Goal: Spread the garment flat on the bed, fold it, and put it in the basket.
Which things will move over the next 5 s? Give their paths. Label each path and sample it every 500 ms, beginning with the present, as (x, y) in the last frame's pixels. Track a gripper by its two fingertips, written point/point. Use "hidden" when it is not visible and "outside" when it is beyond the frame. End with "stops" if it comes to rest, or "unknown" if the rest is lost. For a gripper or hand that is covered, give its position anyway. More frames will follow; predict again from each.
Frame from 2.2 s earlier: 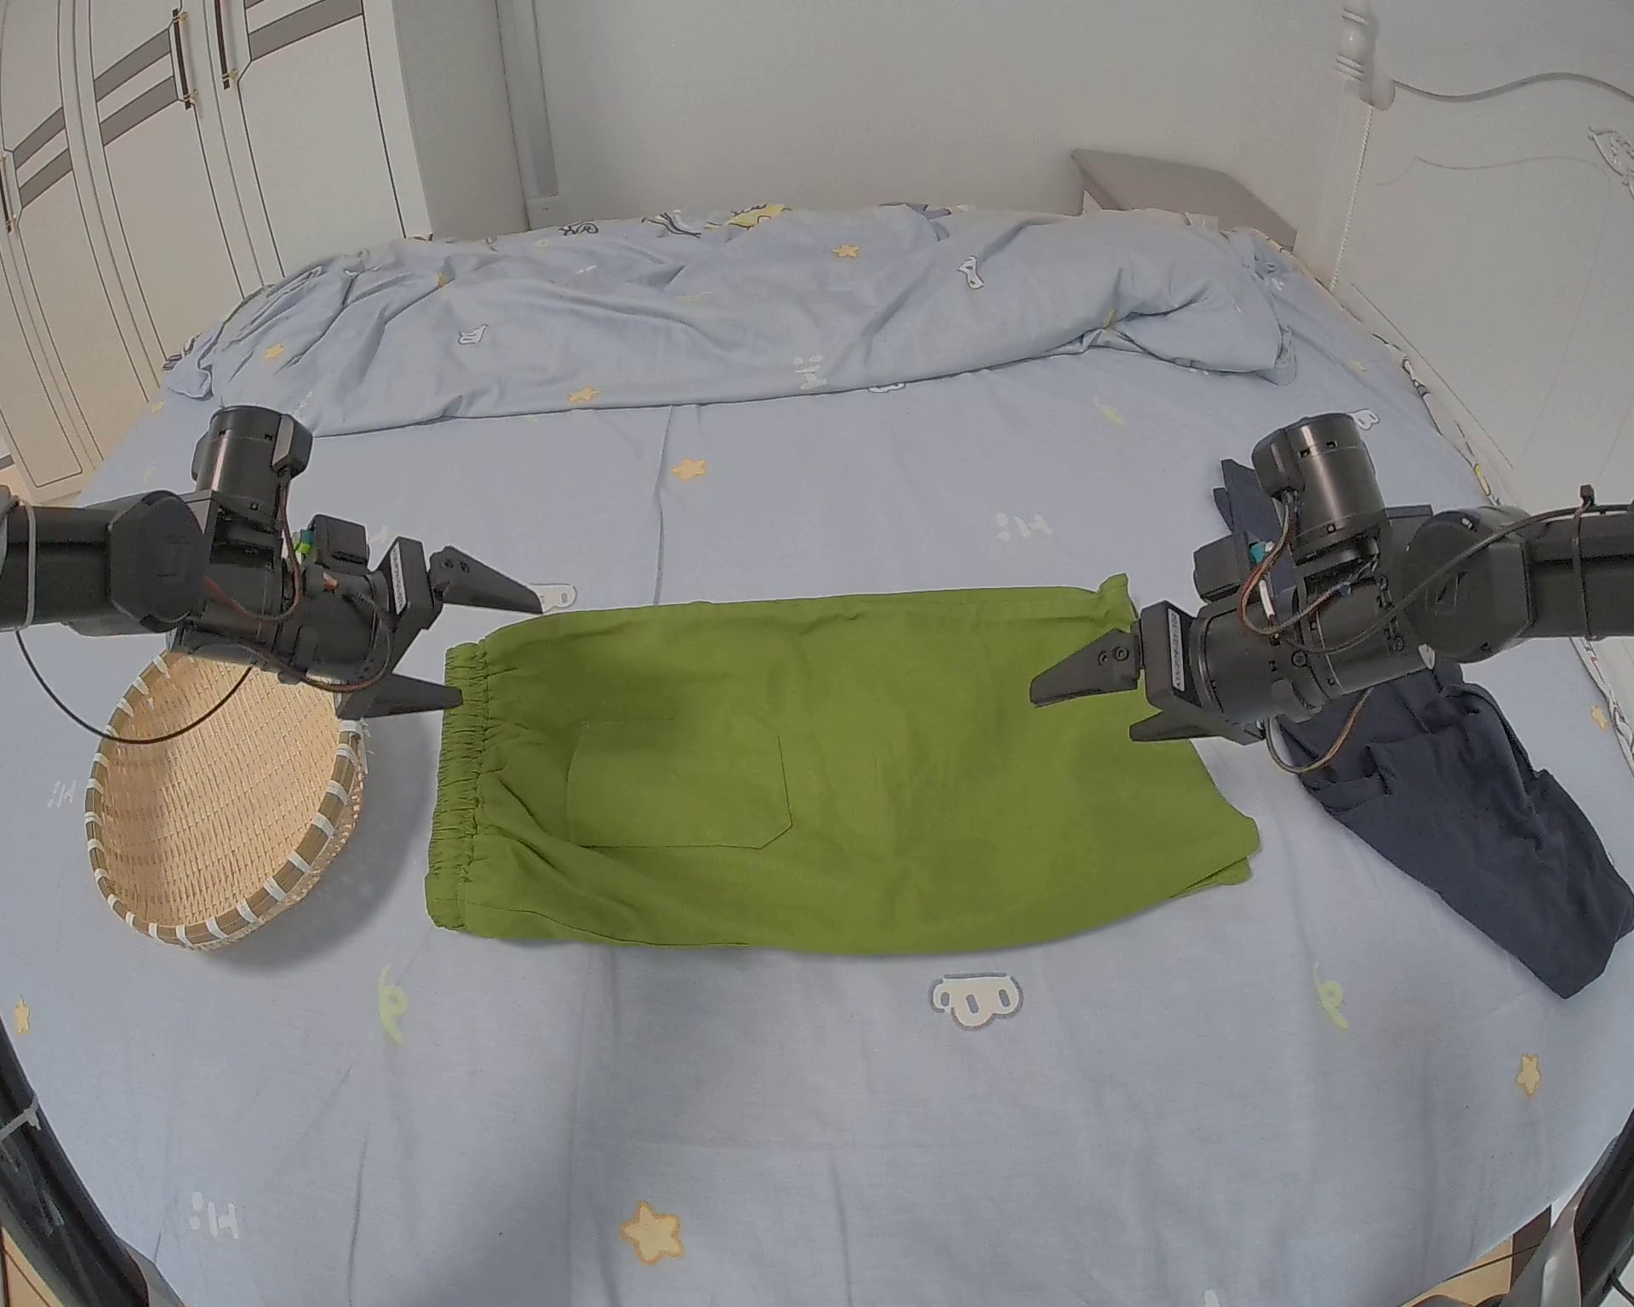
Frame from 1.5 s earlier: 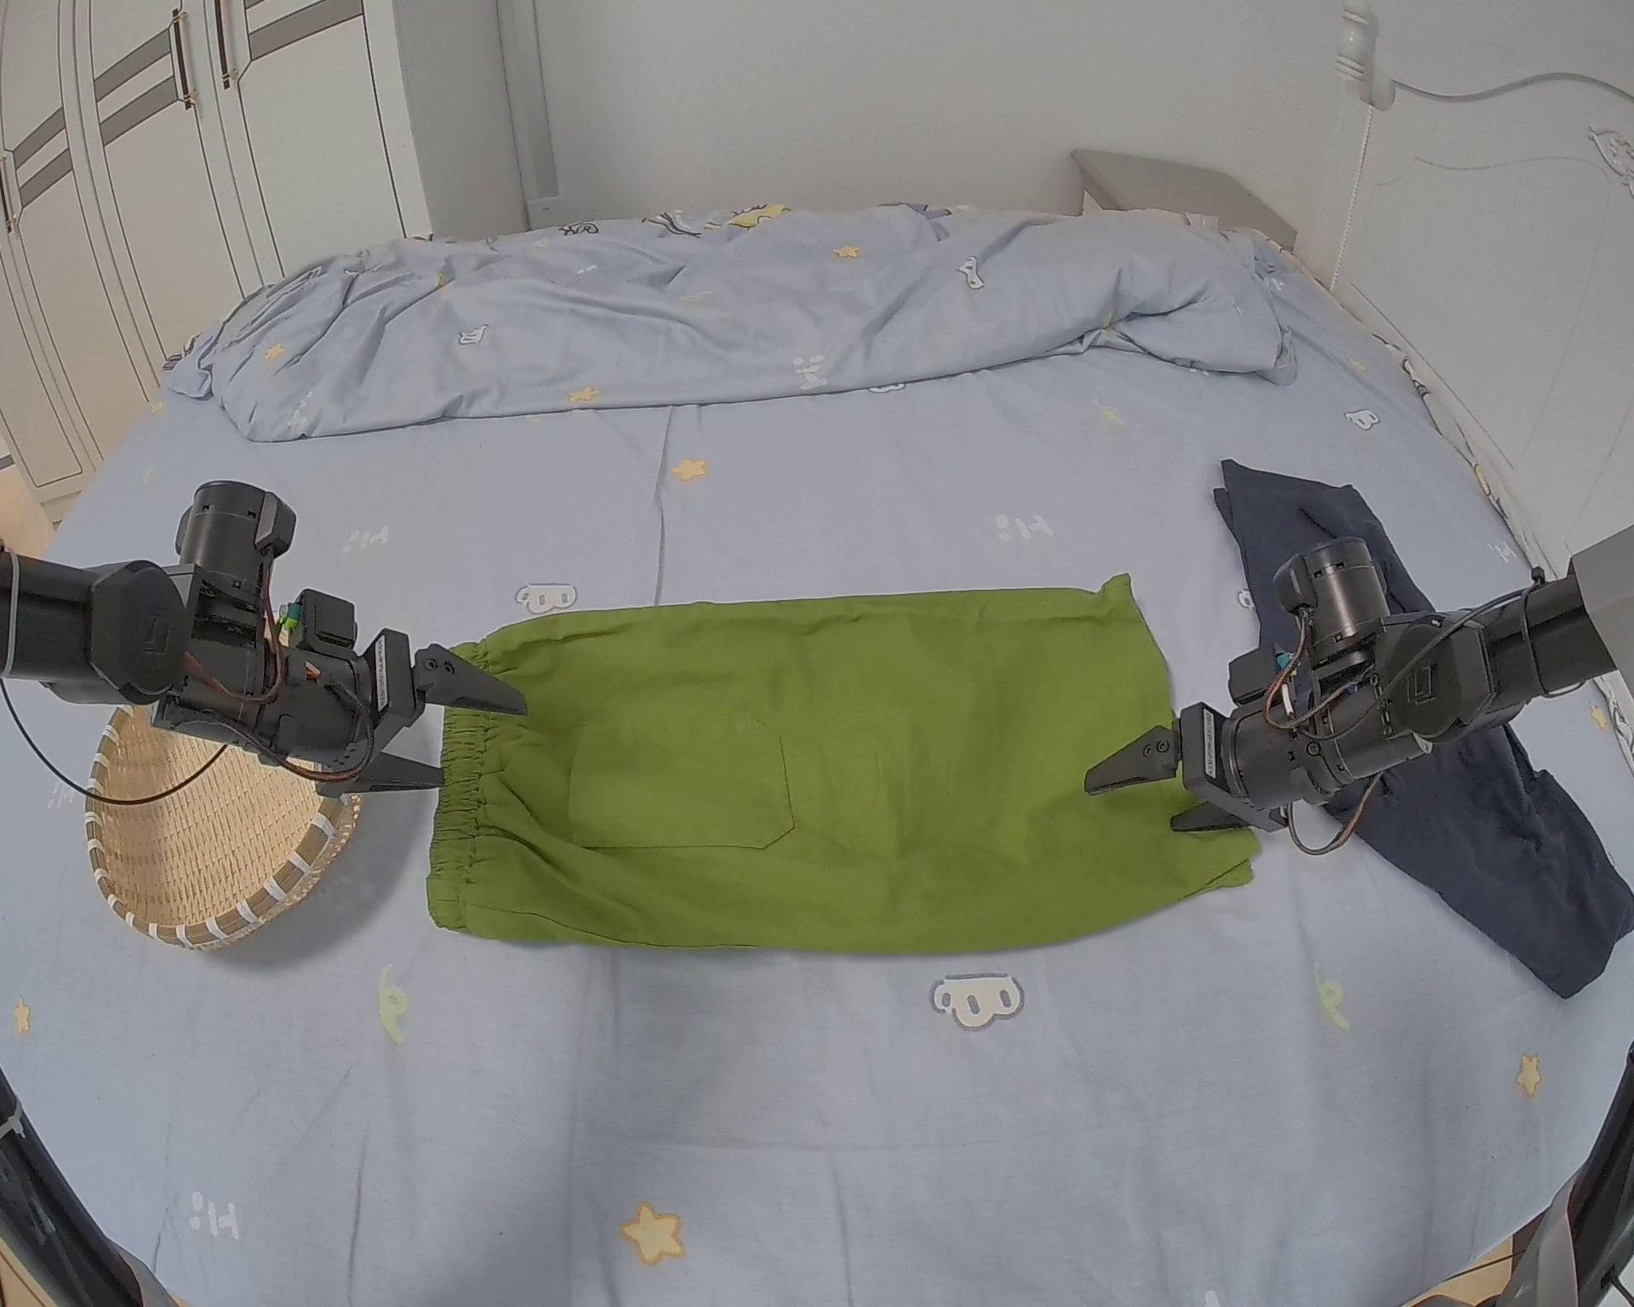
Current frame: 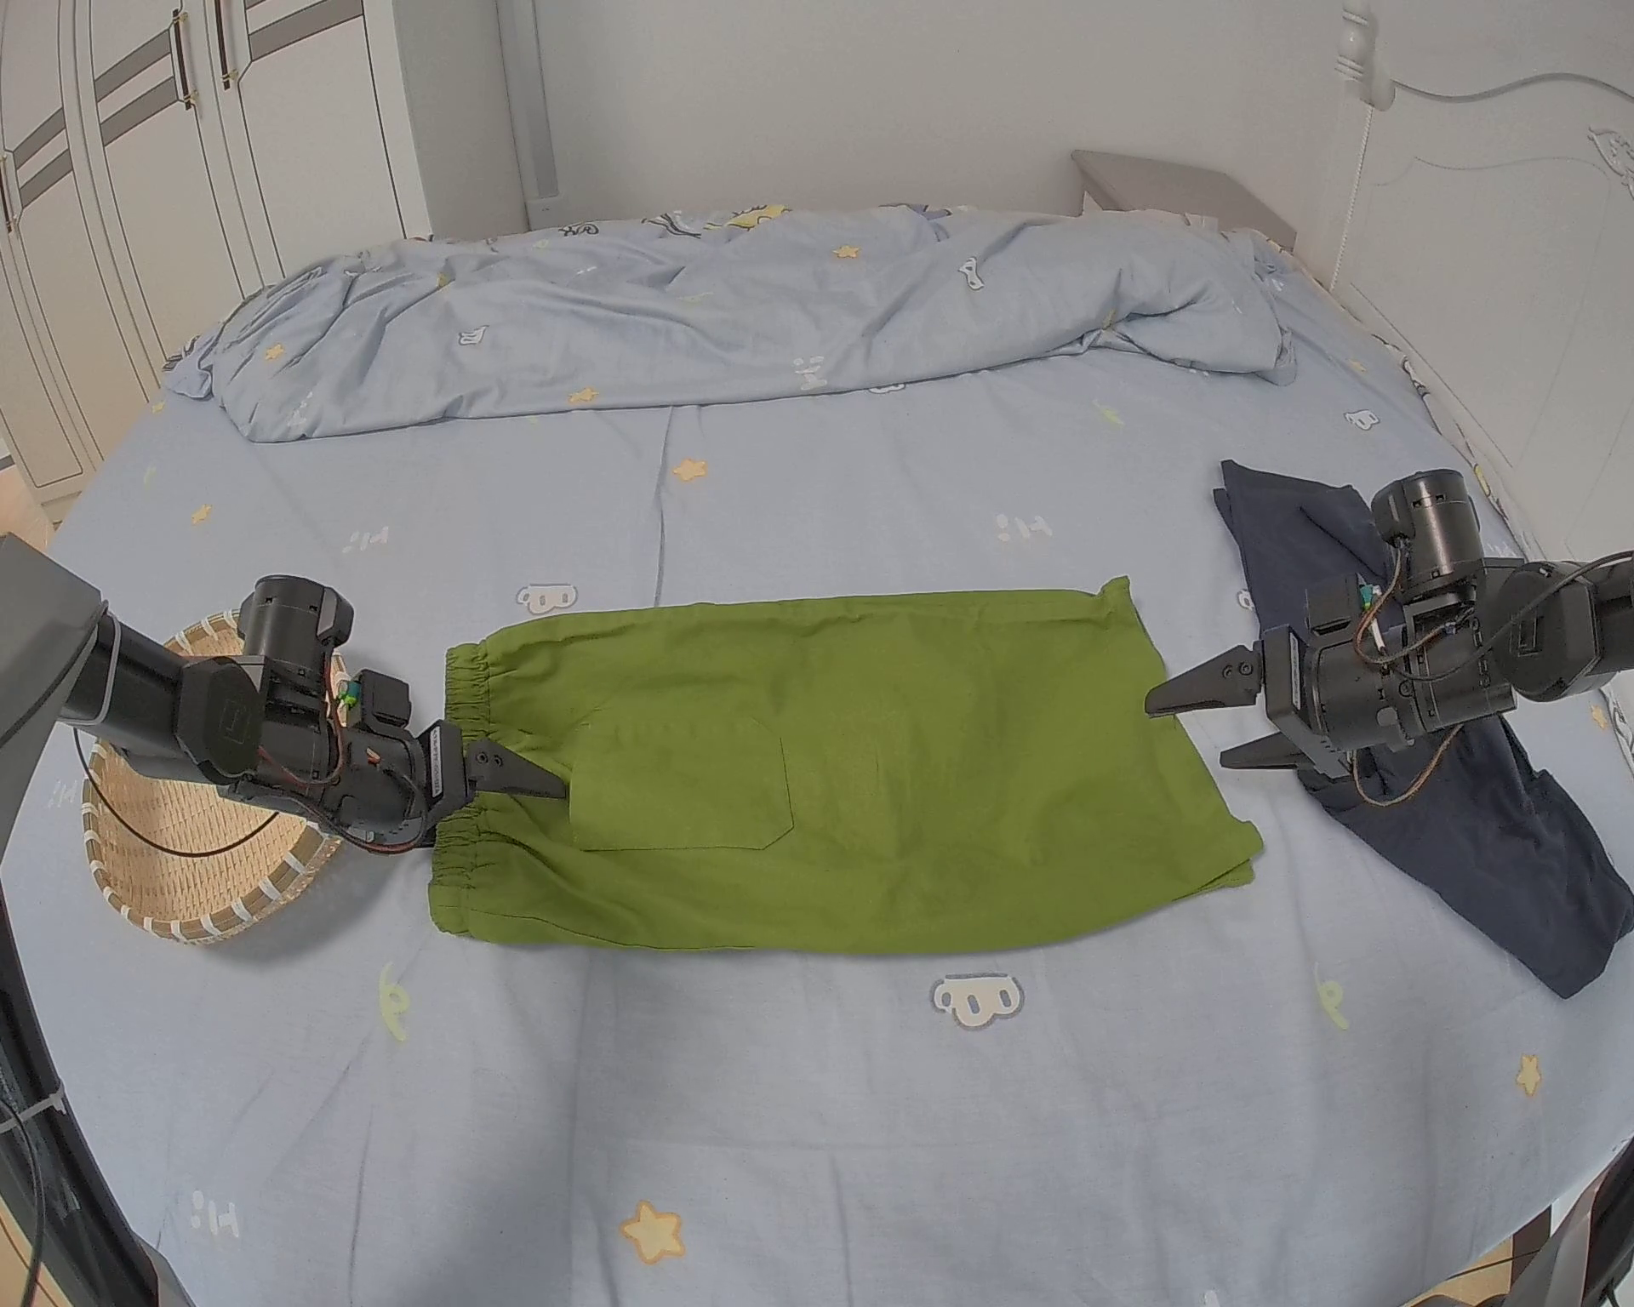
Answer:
green shorts: (822, 773) (820, 773) (812, 766) (807, 763) (807, 763) (809, 780) (820, 865) (835, 1031) (822, 1062) (768, 1067) (717, 1039)
robot's left gripper: (485, 825)/(563, 782) (519, 811)/(531, 804) (504, 776)/(517, 769) (500, 766)/(512, 758) (500, 766)/(512, 758) (498, 770)/(511, 762) (476, 869)/(488, 862) (451, 1029)/(464, 1026) (449, 1056)/(462, 1053) (380, 1038)/(393, 1034) (328, 959)/(341, 953)
robot's right gripper: (1152, 707)/(1224, 758) (1164, 701)/(1236, 752) (1210, 783)/(1281, 820) (1164, 836)/(1237, 867) (1174, 845)/(1225, 867) (1209, 849)/(1215, 852) (1259, 953)/(1266, 955) (1302, 1145)/(1308, 1145) (1276, 1176)/(1330, 1171) (1296, 936)/(1360, 959) (1296, 888)/(1358, 918)

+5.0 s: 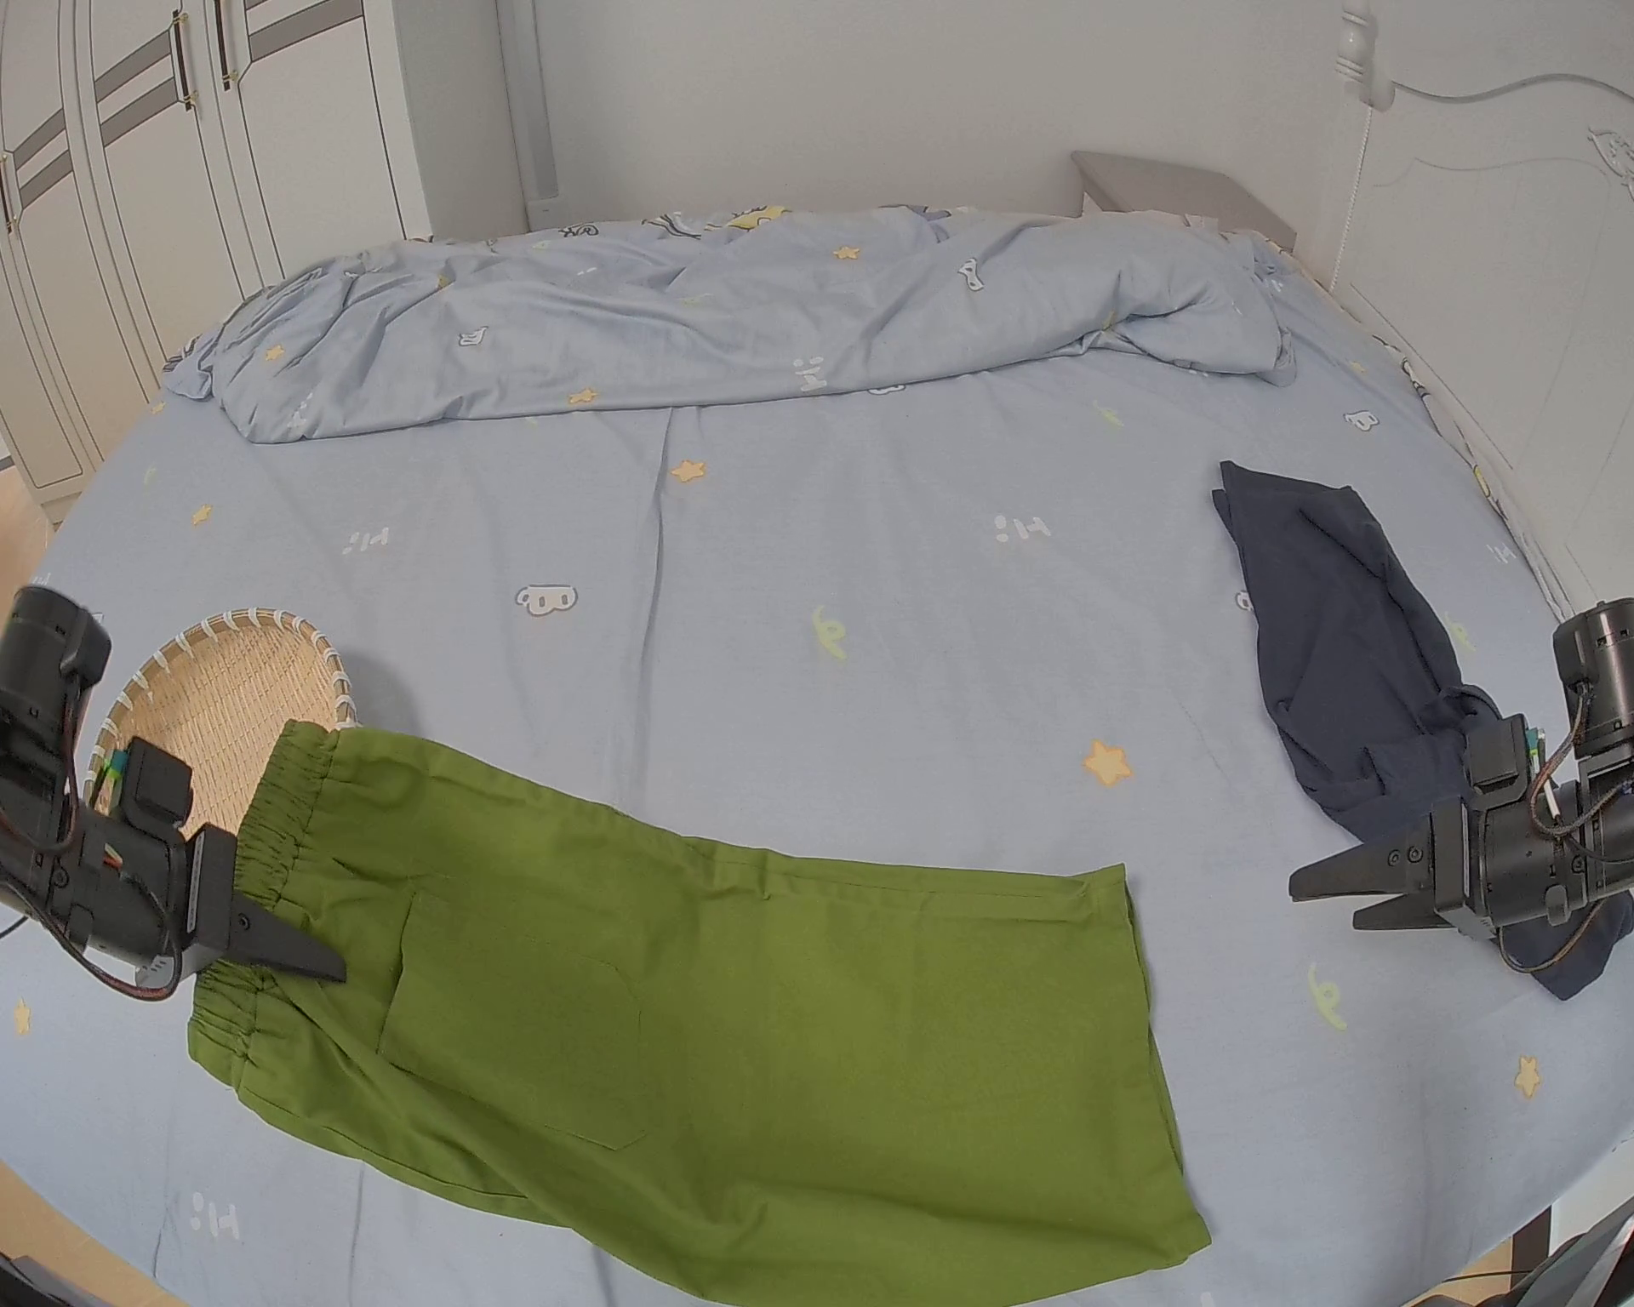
green shorts: (717, 1039) (785, 1047) (852, 1054) (919, 1062) (953, 1081) (960, 1085) (960, 1085) (960, 1085) (967, 1086) stops
robot's left gripper: (328, 959)/(341, 953) (476, 946)/(503, 949) (758, 988)/(795, 997) (927, 1037)/(965, 1048) (990, 952)/(1222, 964) (902, 884)/(1105, 811) (673, 981)/(793, 960) (722, 1092)/(830, 1095) (825, 1097)/(933, 1100) (767, 1118)/(869, 1119) (792, 1107)/(894, 1108)
robot's right gripper: (1296, 888)/(1358, 918) (1297, 887)/(1359, 917) (1295, 893)/(1358, 923) (1283, 918)/(1352, 942) (1279, 925)/(1348, 949) (1278, 917)/(1348, 941) (1288, 812)/(1354, 849) (1313, 779)/(1375, 822) stops

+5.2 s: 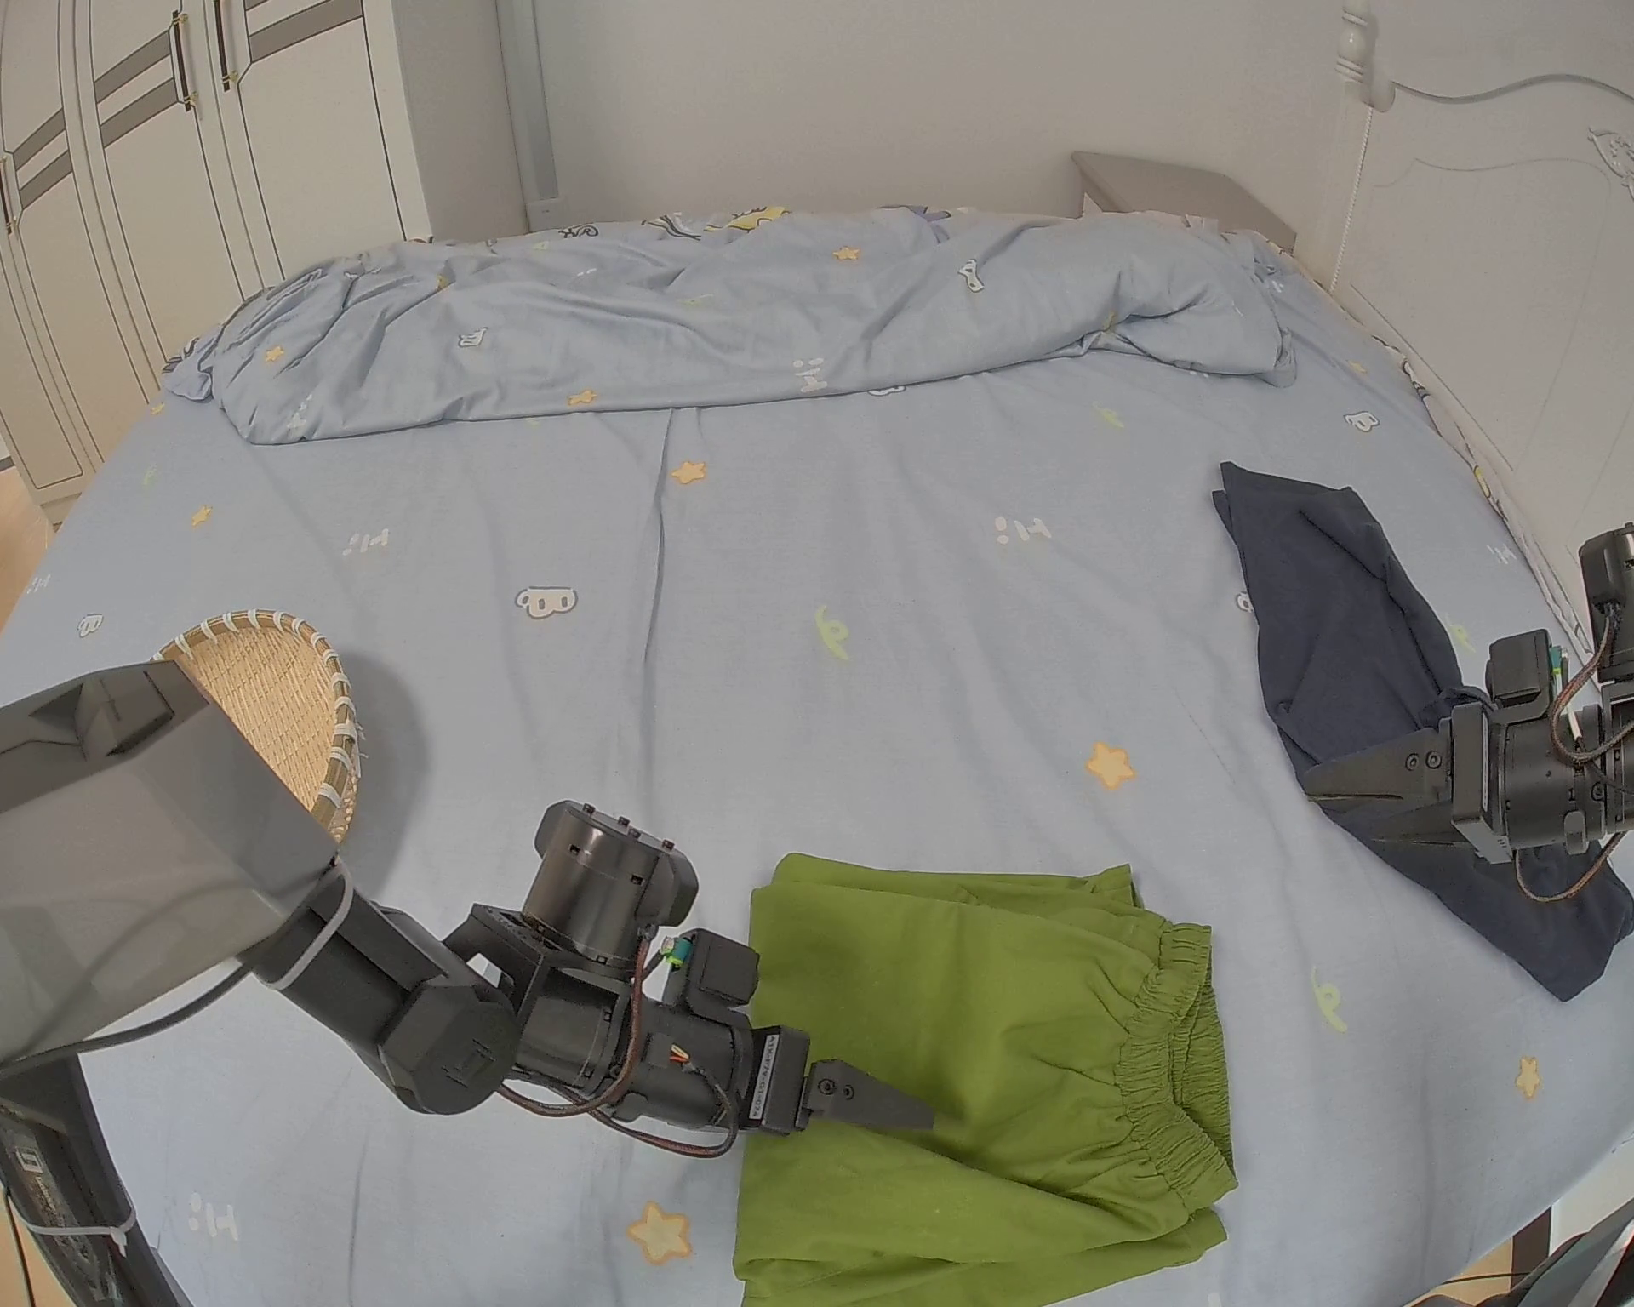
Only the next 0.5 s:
robot's left gripper: (824, 1102)/(928, 1103) (873, 1108)/(883, 1107)

